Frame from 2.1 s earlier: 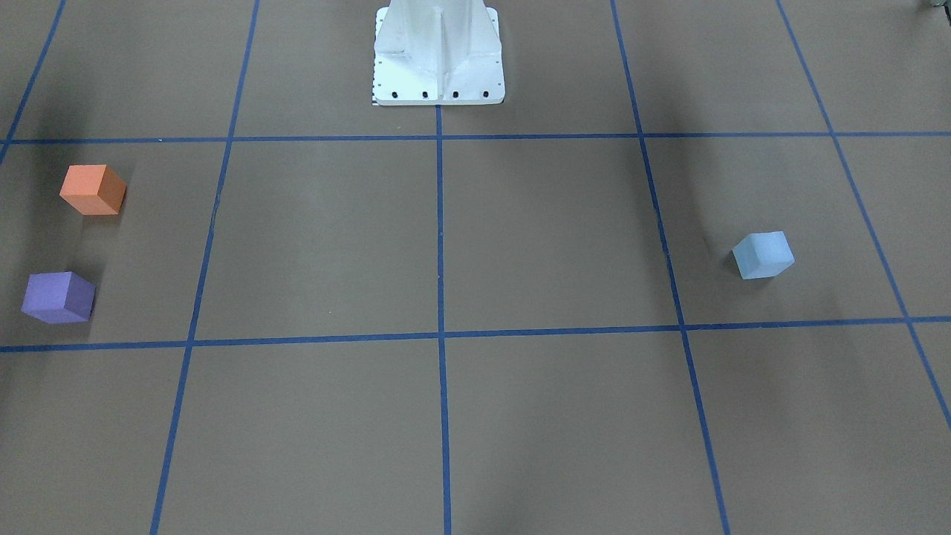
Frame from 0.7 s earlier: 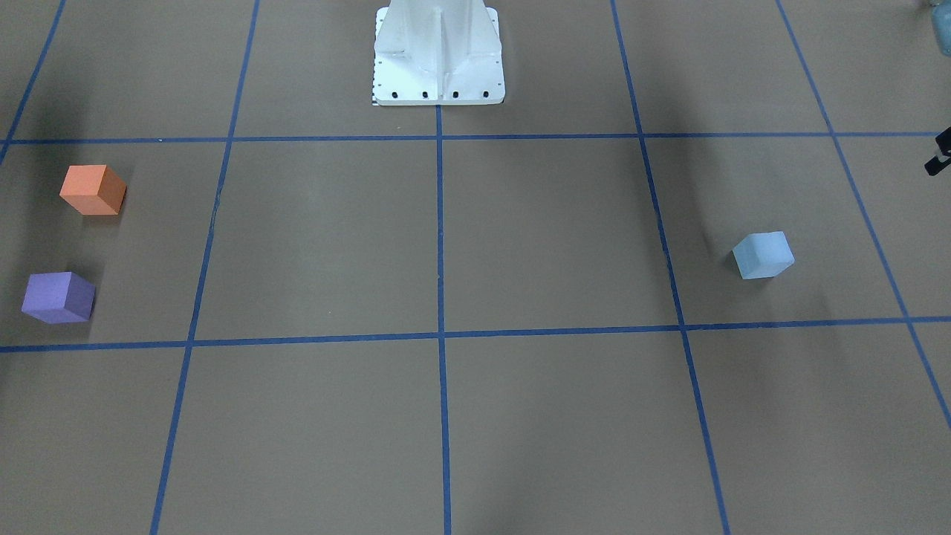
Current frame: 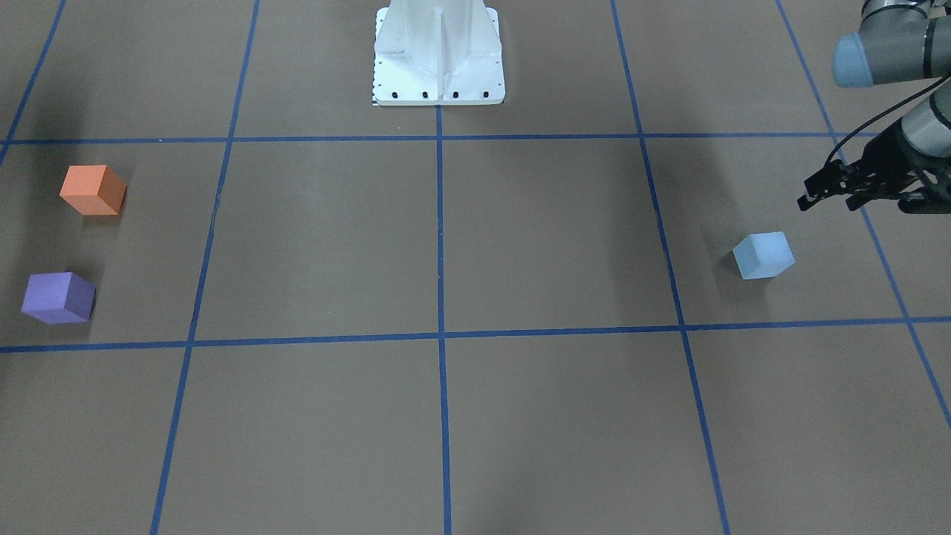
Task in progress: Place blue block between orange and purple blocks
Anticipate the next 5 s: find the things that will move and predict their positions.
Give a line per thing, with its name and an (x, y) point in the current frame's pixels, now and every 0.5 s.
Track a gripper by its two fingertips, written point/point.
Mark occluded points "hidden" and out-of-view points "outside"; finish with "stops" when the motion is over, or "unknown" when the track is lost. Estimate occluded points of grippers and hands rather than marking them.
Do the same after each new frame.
light blue block: (762, 256) (762, 256) (762, 256) (724, 251) (601, 235) (479, 220) (419, 224) (369, 230) stops
robot's left gripper: (849, 206)/(803, 205) (801, 227)/(755, 230) (785, 247)/(739, 249) (760, 262)/(729, 261) (672, 262)/(641, 258) (499, 221)/(466, 217) (400, 224)/(366, 223) (390, 231)/(356, 230) (395, 231)/(344, 229) (426, 214)/(370, 213) (546, 188)/(490, 186)
robot's right gripper: outside outside outside outside outside outside outside outside outside outside (137, 220)/(80, 235)

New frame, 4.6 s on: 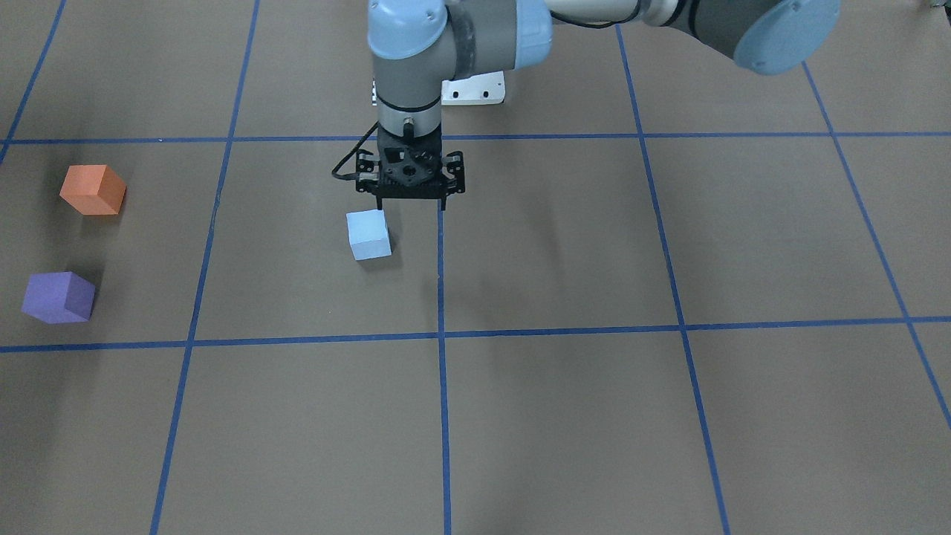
robot's left gripper: (437, 210)/(381, 208) (561, 188)/(504, 186) (638, 188)/(581, 185) (652, 182)/(595, 179) (649, 175)/(593, 171) stops
robot's right gripper: outside (164, 221)/(108, 234) (349, 206)/(299, 215) (381, 207)/(331, 215) (386, 224)/(334, 231) (390, 230)/(340, 240) (393, 226)/(344, 238) (389, 228)/(339, 240) (394, 228)/(344, 242) (396, 235)/(348, 252) (400, 239)/(353, 256)

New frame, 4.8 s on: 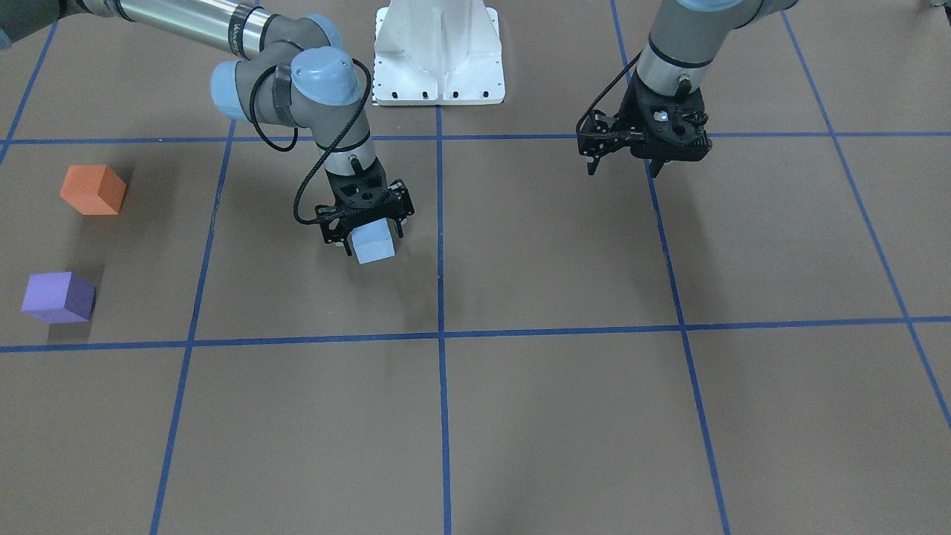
light blue block: (371, 239) (357, 238) (331, 236) (219, 220) (107, 205) (72, 208) (69, 220) (66, 230) (71, 234) stops
robot's right gripper: (400, 239)/(353, 256) (394, 244)/(359, 257) (349, 240)/(313, 252) (200, 226)/(160, 231) (98, 213)/(60, 212) (92, 225)/(56, 226) (86, 237)/(49, 237) (85, 246)/(47, 246) (95, 250)/(57, 251) stops

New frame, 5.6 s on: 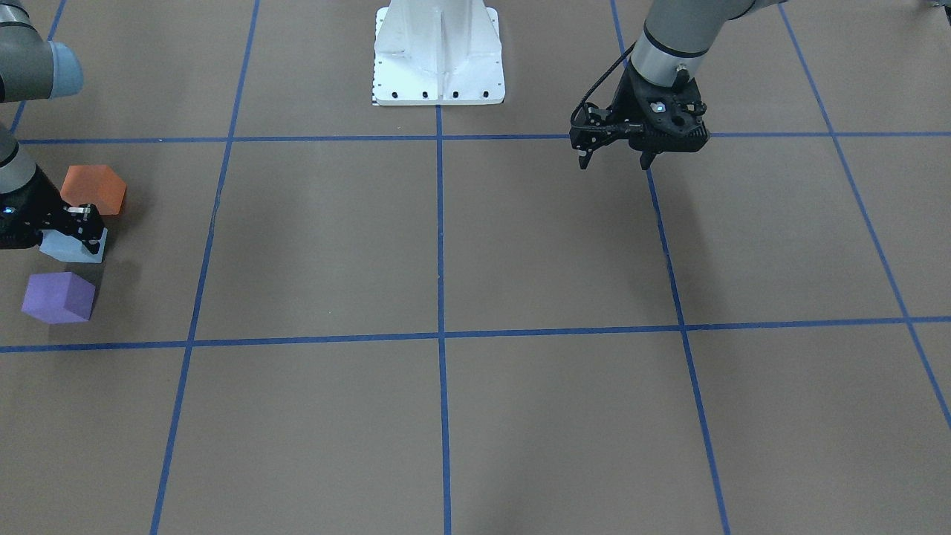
robot's left gripper: (641, 167)/(585, 165) (641, 166)/(585, 165) (642, 163)/(586, 162) (692, 160)/(633, 156) (844, 169)/(780, 159) outside/(942, 183) outside outside outside outside outside
robot's right gripper: (95, 252)/(56, 254) (101, 251)/(46, 252) (102, 246)/(43, 250) (33, 237)/outside outside outside outside outside outside outside outside

